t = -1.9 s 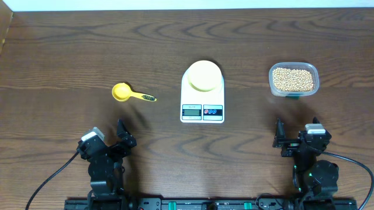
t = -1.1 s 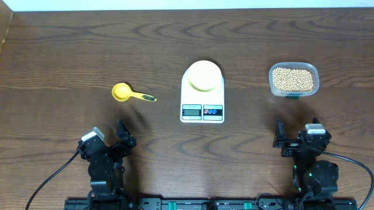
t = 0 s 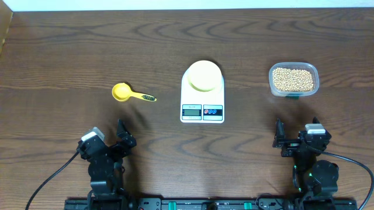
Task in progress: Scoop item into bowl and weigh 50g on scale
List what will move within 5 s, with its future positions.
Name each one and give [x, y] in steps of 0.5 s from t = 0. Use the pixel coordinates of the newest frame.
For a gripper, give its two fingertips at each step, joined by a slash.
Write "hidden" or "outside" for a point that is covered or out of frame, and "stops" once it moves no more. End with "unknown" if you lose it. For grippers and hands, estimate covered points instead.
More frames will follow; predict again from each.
robot's left gripper: [95, 135]/[120, 122] [95, 135]/[120, 122] [95, 134]/[120, 122] [104, 129]/[134, 126] [90, 106]/[126, 106] [88, 74]/[124, 76] [123, 98]/[151, 96] [103, 93]/[132, 86] [90, 106]/[115, 95] [94, 102]/[117, 92] [96, 96]/[115, 89]
robot's right gripper: [279, 120]/[312, 119] [279, 120]/[312, 119] [279, 120]/[312, 119] [278, 120]/[312, 119] [301, 107]/[345, 106] [300, 73]/[344, 68] [276, 82]/[308, 82] [263, 73]/[293, 72] [247, 84]/[274, 82] [244, 89]/[270, 88] [243, 90]/[269, 88]

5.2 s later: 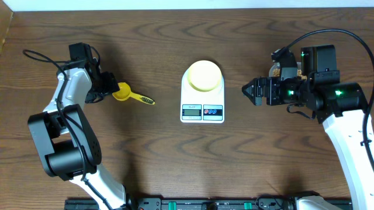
yellow measuring scoop: [130, 94] [130, 95] [130, 95] [131, 93] [134, 92] [135, 89] [147, 71] [172, 68] [200, 69] [211, 66] [216, 68]
robot's left gripper: [97, 95]/[115, 88] [109, 91]/[125, 87] [109, 92]/[125, 89] [112, 95]/[125, 93] [118, 94]/[119, 94] [117, 92]/[118, 92] [127, 70]/[128, 69] [178, 67]/[179, 67] [192, 68]/[193, 68] [199, 63]/[199, 63] [203, 65]/[203, 65]
robot's right gripper: [243, 89]/[269, 87] [244, 88]/[269, 86] [244, 88]/[269, 86] [244, 86]/[269, 84] [246, 84]/[272, 82] [247, 83]/[274, 81] [242, 79]/[267, 76] [228, 84]/[247, 77] [226, 82]/[239, 76] [227, 81]/[236, 77] [231, 78]/[231, 78]

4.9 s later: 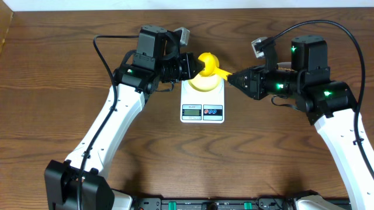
yellow measuring scoop: [216, 68] [217, 68] [233, 66] [262, 64] [283, 69] [287, 73] [289, 76] stops
robot's left gripper: [203, 65]/[203, 65] [199, 65]/[206, 64] [192, 71]/[200, 72] [180, 95]/[189, 97] [198, 112]/[206, 116] [206, 111]/[213, 115] stops
robot's right gripper: [230, 78]/[233, 77] [231, 77]/[231, 77] [242, 74]/[242, 74] [271, 74]/[271, 74] [288, 81]/[288, 81] [291, 84]/[291, 84] stops

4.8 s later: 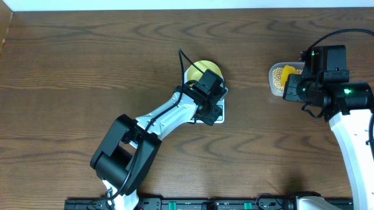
yellow measuring scoop: [289, 78] [290, 77] [291, 77] [292, 78] [294, 80] [297, 82] [304, 84] [310, 78] hidden hidden hidden
robot's left gripper: [208, 113]/[214, 117] [207, 111]/[214, 116] [208, 96]/[216, 101] [196, 107]/[204, 112] [172, 114]/[195, 125] [159, 121]/[187, 133] [166, 121]/[193, 135] stops
robot's right gripper: [292, 87]/[292, 87] [292, 85]/[292, 85] [292, 85]/[292, 85] [293, 86]/[293, 86] [296, 90]/[296, 90] [296, 91]/[296, 91] [306, 95]/[306, 95] [307, 87]/[307, 87] [302, 86]/[302, 86] [294, 87]/[294, 87] [292, 92]/[292, 92]

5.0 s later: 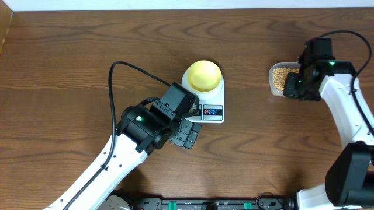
yellow measuring scoop: hidden [295, 83] [295, 83] [295, 83] [297, 82] [299, 81] [301, 79] [298, 74] [296, 70] [284, 66] [257, 62]
robot's right gripper: [292, 92]/[292, 92] [290, 95]/[290, 95] [291, 97]/[291, 97] [295, 95]/[295, 95] [297, 96]/[297, 96] [299, 93]/[299, 93] [306, 92]/[306, 92] [305, 88]/[305, 88] [303, 85]/[303, 85] [299, 82]/[299, 82] [275, 72]/[275, 72]

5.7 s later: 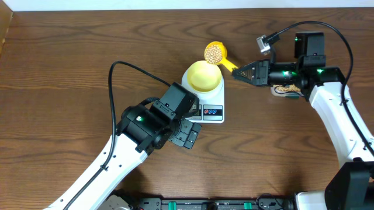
yellow measuring scoop: [219, 57] [217, 62] [216, 67] [214, 71] [215, 70] [214, 70] [209, 70] [207, 68] [207, 63] hidden hidden
robot's right gripper: [233, 74]/[233, 74] [221, 81]/[221, 81] [224, 83]/[224, 83] [223, 86]/[223, 86] [226, 86]/[226, 86] [222, 86]/[222, 86] [221, 86]/[221, 86] [221, 86]/[221, 86] [221, 84]/[221, 84] [239, 68]/[239, 68] [295, 74]/[295, 74]

